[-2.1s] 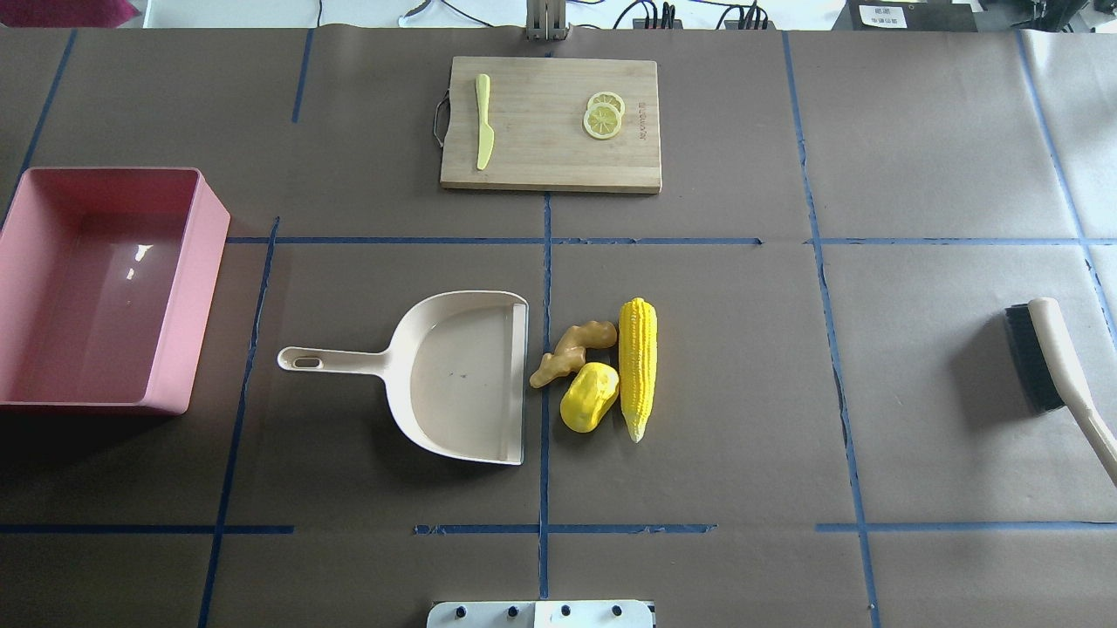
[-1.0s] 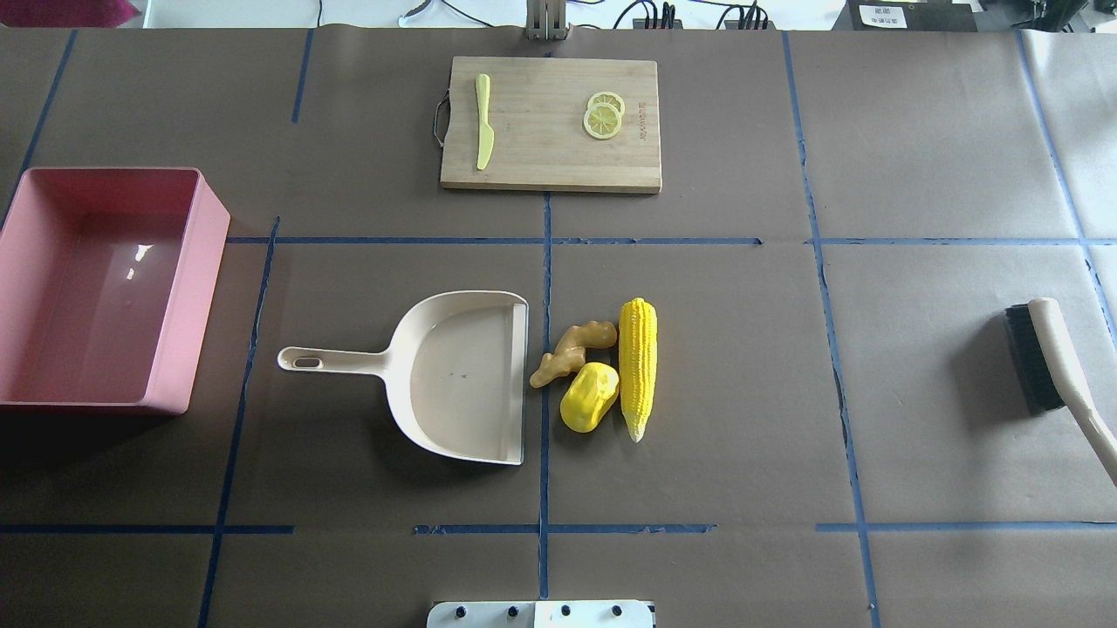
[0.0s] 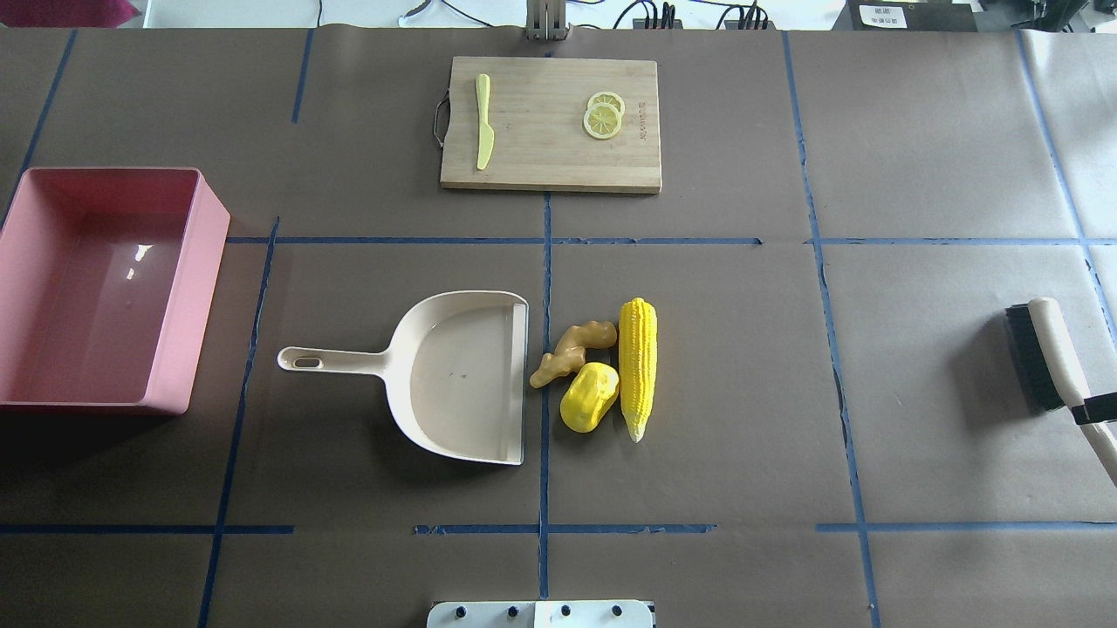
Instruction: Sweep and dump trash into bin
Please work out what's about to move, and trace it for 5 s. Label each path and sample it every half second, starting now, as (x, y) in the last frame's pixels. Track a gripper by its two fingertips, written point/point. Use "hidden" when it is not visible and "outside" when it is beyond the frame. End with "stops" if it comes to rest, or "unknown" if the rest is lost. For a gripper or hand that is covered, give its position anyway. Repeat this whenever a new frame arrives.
robot's left gripper: outside outside outside outside outside outside outside (26, 163)/(61, 216) (242, 214)/(266, 268) (310, 247)/(315, 311) (335, 284)/(328, 352)
robot's right gripper: (1074, 416)/outside (1054, 436)/(1115, 431) (1063, 445)/(1097, 441) (1069, 445)/(1087, 443) (1067, 444)/(1085, 442) (1062, 442)/(1080, 441) (1060, 439)/(1077, 438) stops

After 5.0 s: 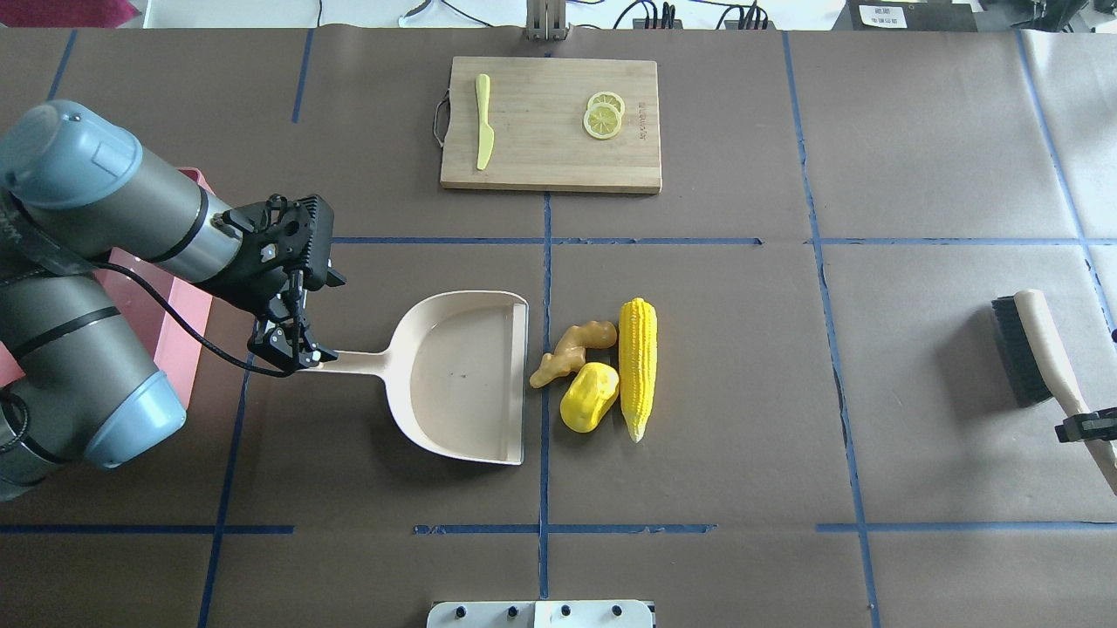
beige hand brush with dark bristles: (1047, 375) (1046, 375) (1045, 375) (1045, 375) (1045, 375) (1045, 375) (1045, 375) (1045, 375) (1043, 374) (1033, 370) (960, 355)
robot's left gripper: (337, 286)/(329, 354) (348, 314)/(340, 381) (350, 338)/(342, 402) (351, 354)/(343, 417) (357, 364)/(350, 416) (359, 378)/(356, 399) (348, 361)/(346, 383) (348, 359)/(346, 380) (366, 360)/(365, 381) (376, 364)/(374, 385) (376, 364)/(375, 386)
robot's right gripper: (1056, 436)/(1073, 434) (1054, 435)/(1072, 433) (1053, 434)/(1071, 432) (1053, 434)/(1071, 432) (1054, 435)/(1072, 433) (1055, 435)/(1072, 433) (1055, 435)/(1073, 433) (1055, 435)/(1073, 434) (1054, 435)/(1072, 433) (1040, 429)/(1057, 427) (967, 414)/(984, 413)

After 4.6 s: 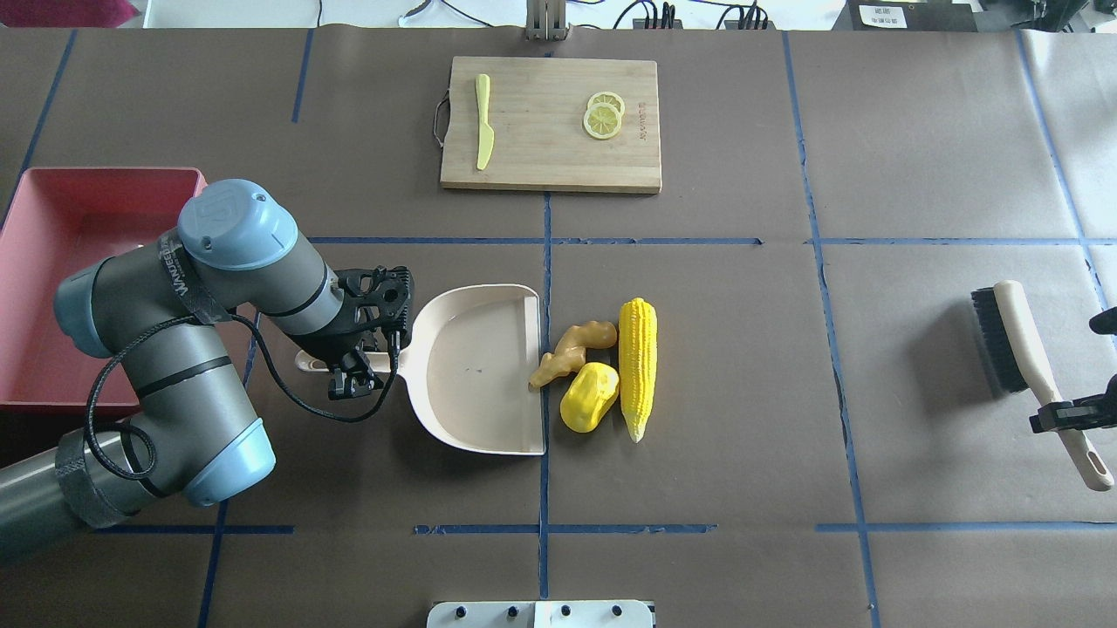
beige hand brush with dark bristles: (1028, 368) (942, 351) (851, 365) (759, 384) (673, 401) (652, 400) (627, 398) (604, 396) (580, 398) (555, 402) (534, 404)
yellow corn cob: (637, 365) (637, 365) (637, 365) (637, 365) (635, 365) (611, 365) (590, 363) (567, 362) (544, 363) (521, 364) (500, 365)
brown ginger root: (572, 351) (572, 351) (572, 351) (572, 351) (570, 351) (549, 351) (534, 351) (516, 352) (496, 351) (472, 350) (453, 348)
yellow lumpy toy vegetable: (588, 396) (588, 396) (588, 396) (588, 396) (587, 396) (573, 399) (556, 404) (537, 407) (512, 412) (485, 412) (465, 408)
robot's right gripper: (1031, 427)/(1048, 425) (945, 409)/(963, 408) (814, 424)/(833, 425) (722, 447)/(740, 448) (657, 460)/(675, 461) (635, 459)/(653, 460) (609, 458)/(627, 459) (586, 456)/(605, 457) (560, 457)/(578, 458) (534, 465)/(552, 466) (513, 465)/(532, 466)

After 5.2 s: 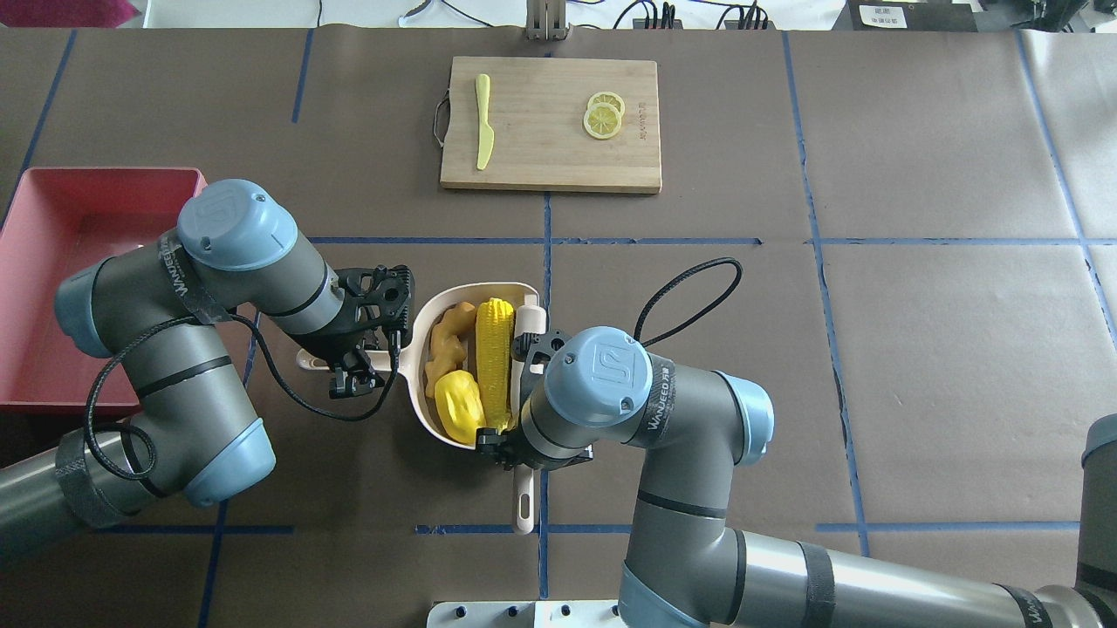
beige dustpan: (452, 366) (452, 363) (452, 363) (453, 364) (454, 364) (456, 361) (463, 352) (465, 326) (422, 285) (319, 225) (178, 171)
beige hand brush with dark bristles: (527, 403) (518, 401) (531, 402) (557, 398) (586, 394) (605, 402) (618, 407) stops
yellow corn cob: (494, 365) (485, 361) (491, 361) (496, 362) (498, 362) (501, 359) (508, 351) (505, 323) (460, 279) (359, 221) (216, 163)
brown ginger root: (449, 347) (445, 346) (448, 345) (451, 345) (453, 344) (454, 342) (460, 331) (456, 306) (411, 269) (310, 213) (169, 158)
yellow lumpy toy vegetable: (459, 406) (450, 396) (454, 395) (457, 397) (458, 397) (460, 394) (466, 386) (466, 361) (424, 324) (324, 271) (178, 217)
robot's left gripper: (378, 363)/(376, 384) (378, 363)/(376, 384) (378, 363)/(376, 384) (378, 363)/(376, 384) (378, 362)/(377, 383) (382, 359)/(380, 380) (386, 353)/(384, 375) (392, 334)/(393, 356) (348, 304)/(351, 327) (241, 263)/(243, 284) (90, 213)/(90, 236)
robot's right gripper: (506, 464)/(525, 465) (495, 462)/(514, 463) (503, 464)/(522, 465) (535, 460)/(554, 462) (581, 442)/(601, 443) (610, 454)/(629, 453) (609, 470)/(629, 469) stops

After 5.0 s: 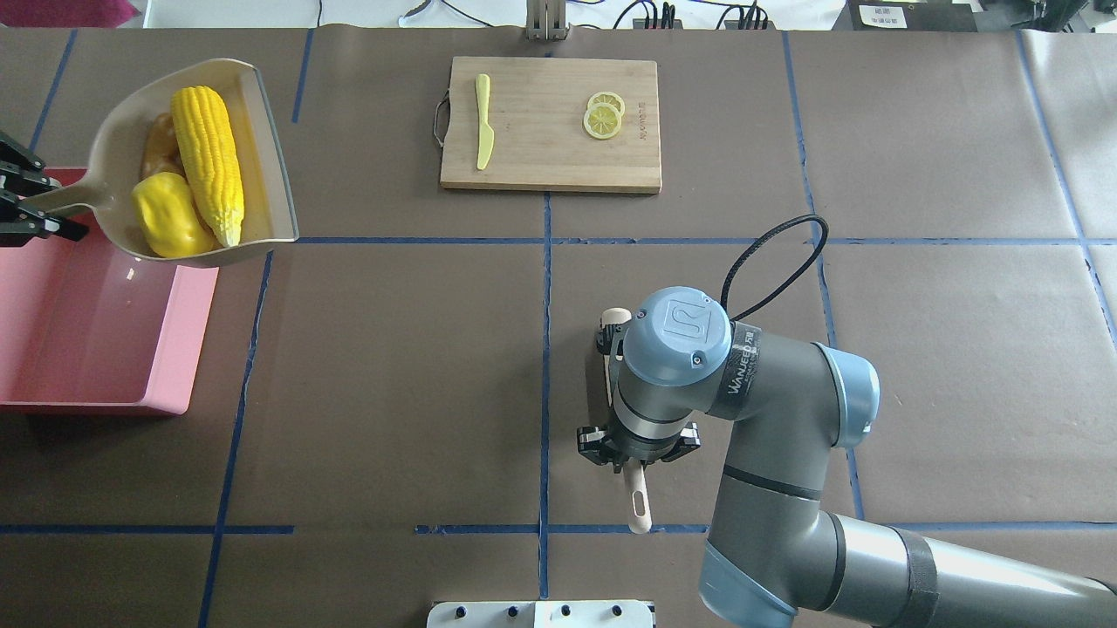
beige dustpan: (171, 169) (101, 155) (41, 158) (2, 172) (0, 188) (0, 203) (0, 214) (0, 215) (0, 200) (0, 172) (50, 164)
yellow corn cob: (209, 161) (144, 151) (85, 156) (38, 176) (59, 205) (149, 270) (177, 290) stops
brown ginger root: (162, 155) (98, 143) (33, 140) hidden (0, 155) (4, 191) (61, 297) (96, 356) stops
yellow lumpy toy vegetable: (171, 215) (107, 204) (43, 202) (2, 215) (1, 236) (10, 261) (89, 330) (136, 367) stops
robot's left gripper: (85, 211)/(84, 234) (17, 188)/(16, 211) outside outside outside outside outside outside outside outside outside

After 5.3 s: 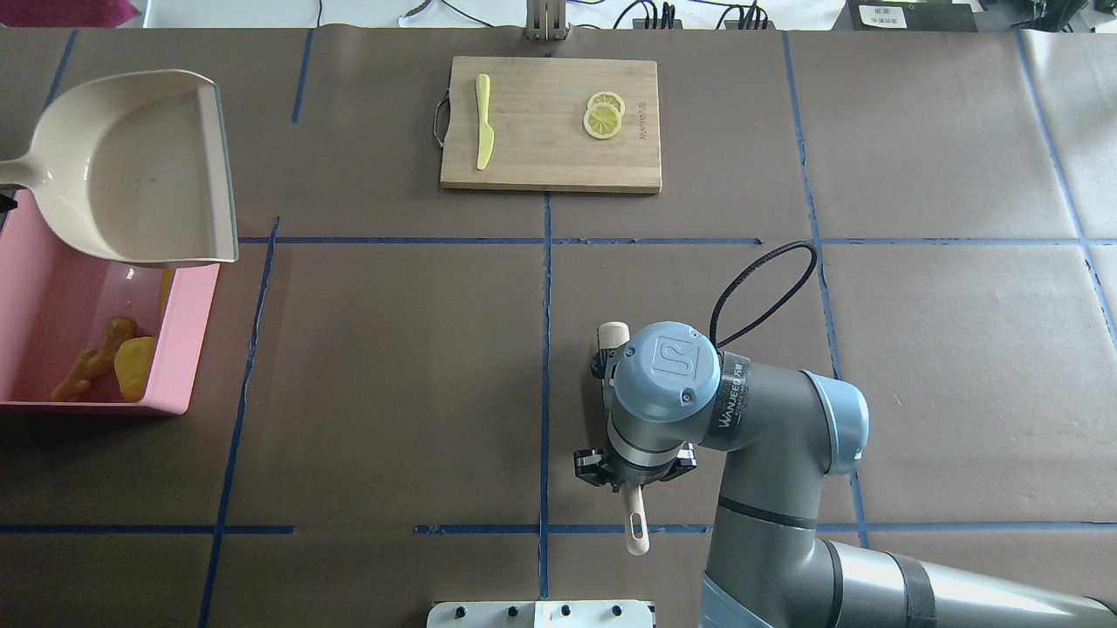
beige dustpan: (108, 169) (208, 229) (308, 290) (408, 350) (427, 361) (438, 368) (450, 376) stops
robot's left gripper: (8, 182)/(6, 206) (178, 235)/(175, 257) (282, 301)/(277, 323) (330, 341)/(326, 363) (360, 359)/(357, 381) (374, 369)/(372, 391) (381, 363)/(377, 400) (388, 342)/(382, 407) (363, 298)/(360, 365) (276, 225)/(283, 291) (147, 169)/(167, 231)

